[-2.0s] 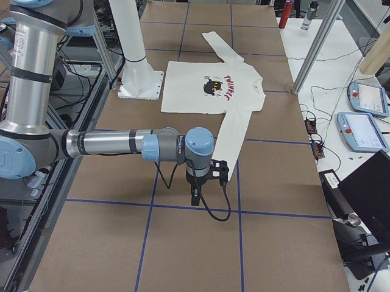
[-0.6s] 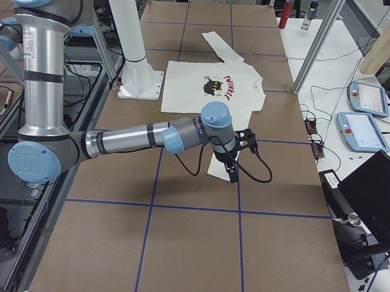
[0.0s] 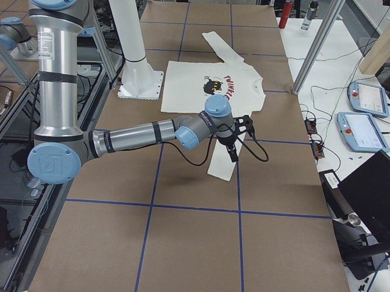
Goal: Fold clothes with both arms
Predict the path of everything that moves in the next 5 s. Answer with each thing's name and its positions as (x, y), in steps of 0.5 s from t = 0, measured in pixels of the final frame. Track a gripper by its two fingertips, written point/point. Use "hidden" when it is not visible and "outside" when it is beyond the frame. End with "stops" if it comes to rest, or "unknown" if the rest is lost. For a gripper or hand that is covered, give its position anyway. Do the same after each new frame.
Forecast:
cream long-sleeve printed shirt: (217, 93) (217, 93) (217, 93) (217, 93) (217, 93) (217, 92) (217, 91) (217, 88) (216, 86) (215, 85) (215, 84)
robot's right gripper: (229, 144)/(235, 161) (233, 156)/(235, 172) (228, 168)/(230, 182) (226, 170)/(228, 182) (229, 173)/(229, 175) (234, 168)/(234, 168) (242, 144)/(242, 144) (251, 100)/(251, 100) (258, 70)/(258, 70) (250, 60)/(250, 60) (243, 52)/(243, 52)

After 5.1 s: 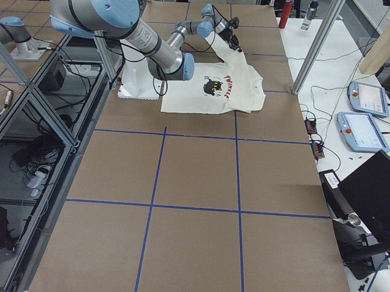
robot's left gripper: outside outside outside outside (234, 6)/(228, 11) (225, 15)/(220, 20) (216, 24)/(210, 30) (211, 29)/(205, 34) (209, 31)/(203, 35) stops
robot's right gripper: (241, 52)/(241, 52) (236, 48)/(236, 49) (236, 43)/(236, 49) (249, 44)/(247, 52) (259, 61)/(261, 71) (257, 95)/(265, 108) (249, 112)/(258, 126) stops

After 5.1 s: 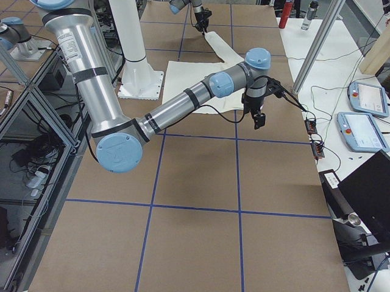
robot's left gripper: (206, 34)/(203, 36) (206, 33)/(206, 34) (223, 31)/(223, 31) (242, 36)/(242, 36) (251, 53)/(251, 53) (239, 76)/(239, 76) (229, 87)/(229, 87) (228, 90)/(227, 92) (229, 81)/(225, 88) (233, 57)/(227, 64) (239, 39)/(232, 46)
robot's right gripper: (247, 114)/(256, 128) (245, 118)/(254, 132) (239, 132)/(248, 148) (230, 149)/(238, 166) (229, 151)/(236, 169) (229, 152)/(236, 169) (229, 152)/(236, 169) (229, 152)/(236, 169) (233, 147)/(241, 164) (243, 118)/(251, 133) (241, 91)/(248, 102)

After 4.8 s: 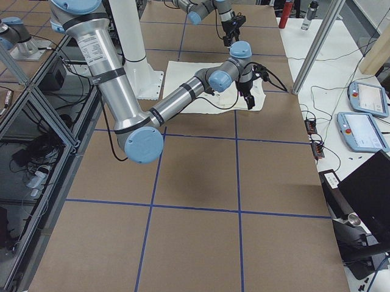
robot's left gripper: (237, 44)/(231, 51) (239, 32)/(233, 39) (238, 28)/(231, 33) (237, 27)/(230, 33) (237, 27)/(230, 33) (237, 28)/(230, 33) (237, 28)/(230, 33) (237, 28)/(230, 33) (237, 28)/(230, 33) (236, 27)/(230, 32) (225, 26)/(221, 31)
robot's right gripper: (243, 97)/(250, 109) (237, 87)/(243, 96) (234, 85)/(238, 91) (235, 88)/(236, 92) (235, 93)/(236, 96) (235, 95)/(235, 97) (238, 98)/(238, 98) (238, 102)/(238, 102) (238, 102)/(239, 103) (237, 90)/(241, 96) (220, 78)/(219, 90)

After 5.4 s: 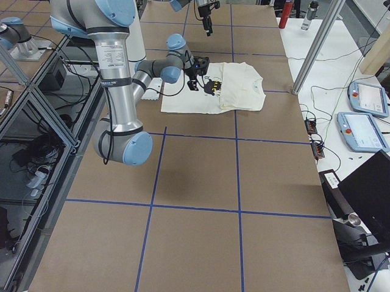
robot's left gripper: (212, 33)/(210, 36) (195, 47)/(195, 50) (178, 56)/(179, 58) (172, 59)/(173, 61) (171, 60)/(171, 62) (170, 61)/(171, 64) (170, 63)/(171, 65) (171, 64)/(171, 64) stops
robot's right gripper: (203, 76)/(199, 90) (184, 82)/(178, 94) (179, 84)/(172, 97) (179, 84)/(172, 97) (178, 83)/(172, 96) (178, 83)/(171, 96) (178, 83)/(171, 96) (178, 83)/(171, 96) (175, 90)/(168, 102) (167, 99)/(160, 109) (166, 103)/(161, 112)

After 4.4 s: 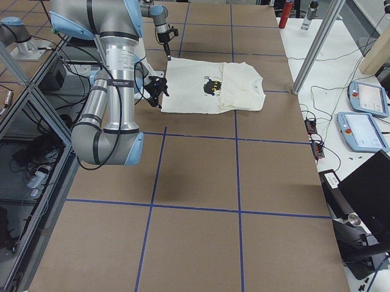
robot's right gripper: (168, 97)/(161, 108) (166, 103)/(160, 112) (165, 105)/(161, 112) (166, 107)/(162, 113) (166, 107)/(163, 113) (166, 107)/(163, 113) (166, 109)/(164, 113) (167, 109)/(165, 113) (166, 109)/(165, 112) (166, 111)/(166, 111) (166, 104)/(166, 105)

